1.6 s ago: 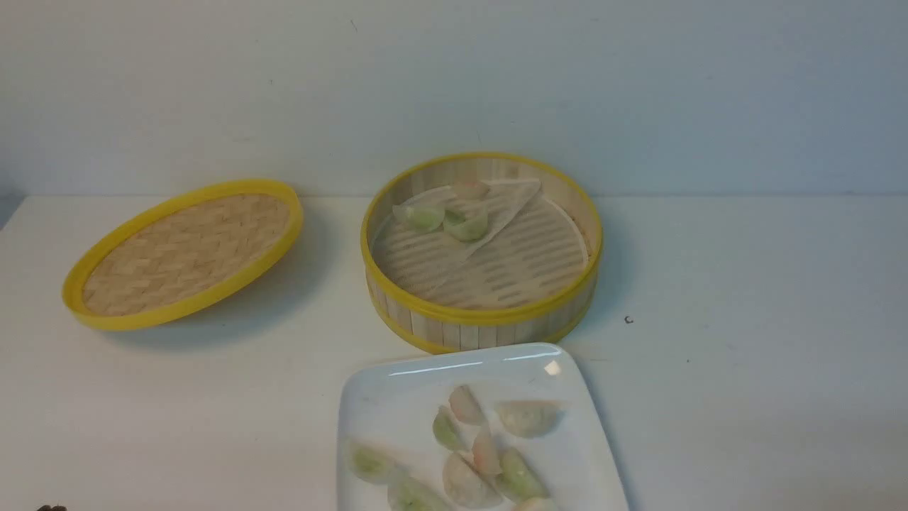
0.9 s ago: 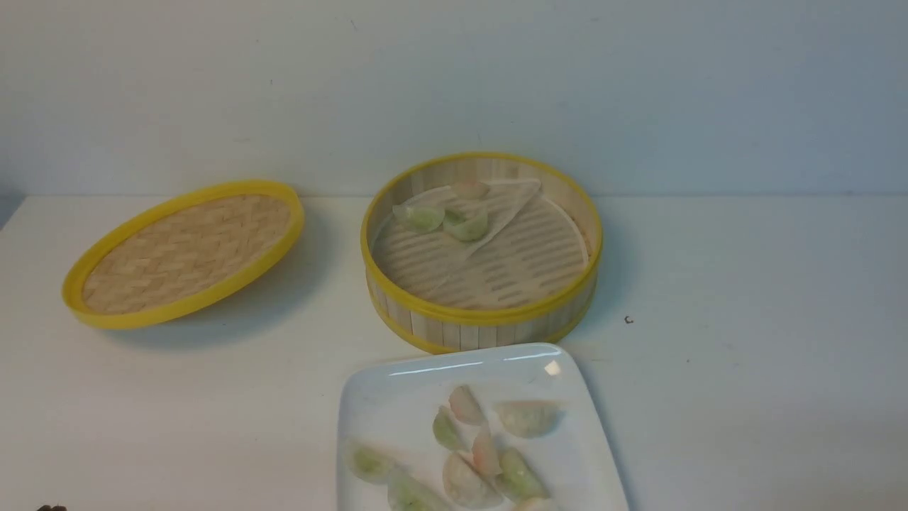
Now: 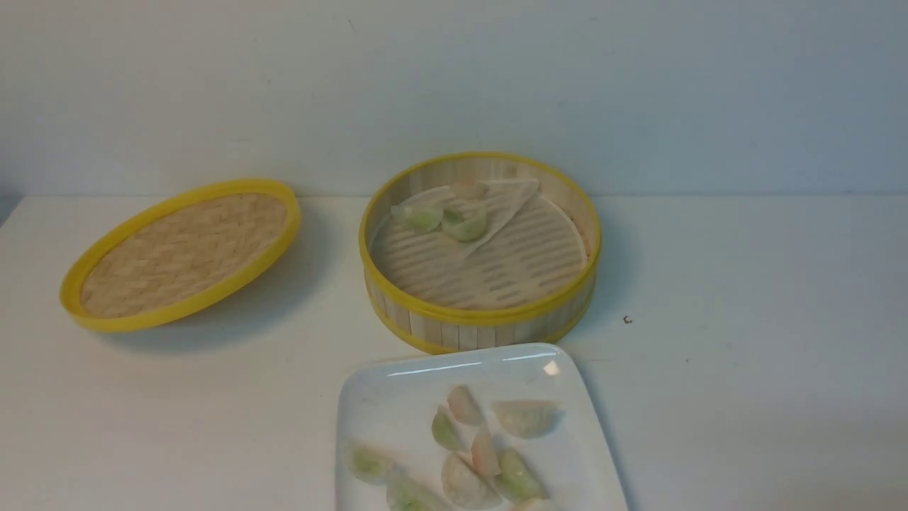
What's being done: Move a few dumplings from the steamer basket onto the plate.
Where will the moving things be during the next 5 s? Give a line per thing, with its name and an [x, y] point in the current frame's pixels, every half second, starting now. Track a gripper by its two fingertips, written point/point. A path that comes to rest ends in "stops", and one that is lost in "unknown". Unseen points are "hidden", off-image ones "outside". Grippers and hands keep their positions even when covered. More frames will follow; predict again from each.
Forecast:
pale green dumpling: [467, 224] [467, 224] [467, 224] [467, 224] [467, 224] [467, 224] [474, 227] [487, 231] stops
robot's left gripper: outside [129, 206]/[129, 206] [351, 191]/[351, 191] [419, 173]/[420, 174] [422, 201]/[437, 218] [419, 202]/[444, 231] [425, 216]/[436, 229] [435, 184]/[435, 184] [415, 212]/[441, 240] [417, 230]/[429, 243] [379, 145]/[396, 158]

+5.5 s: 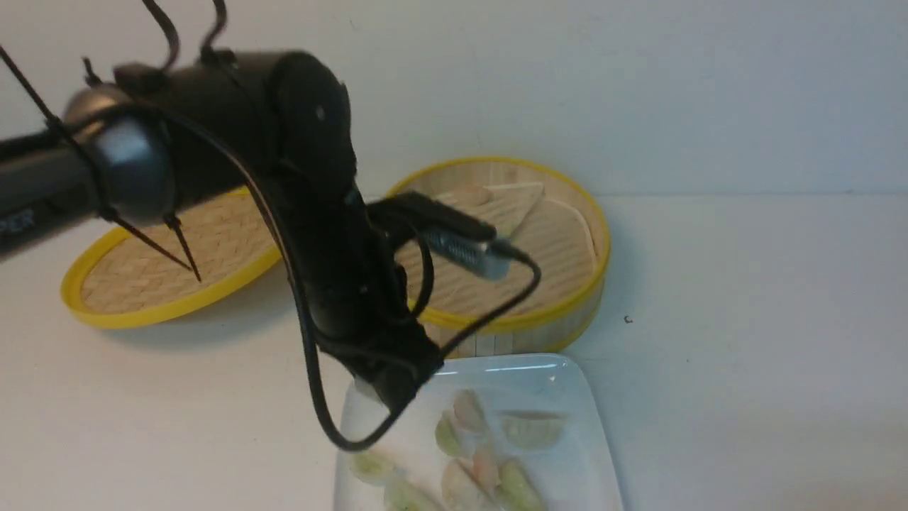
pale green dumpling: [376, 385] [418, 456] [424, 461] stops
pale green dumpling: [488, 231] [488, 231] [488, 231] hidden hidden hidden hidden [379, 341] [393, 361] [411, 386] [426, 406]
robot's left gripper: [382, 372]/[401, 386] [398, 382]/[437, 412] [456, 176]/[500, 210] [486, 217]/[525, 244] [479, 221]/[514, 251] [470, 240]/[485, 252] [474, 154]/[492, 166] [408, 241]/[430, 254] [405, 403]/[424, 416] [410, 373]/[446, 401] [424, 205]/[424, 205]

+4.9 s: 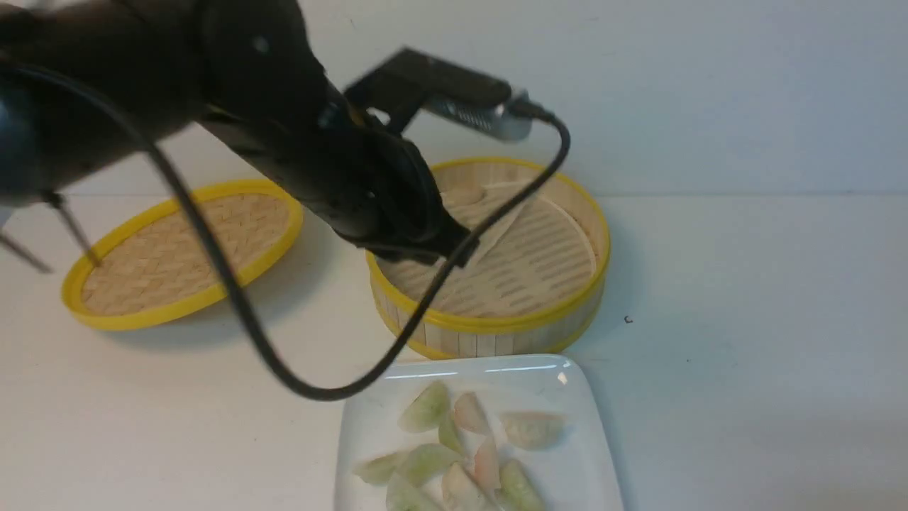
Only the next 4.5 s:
robot's left gripper: [435, 253]/[437, 254] [257, 85]/[257, 85] [30, 322]/[30, 322] [17, 365]/[17, 365] outside outside stops

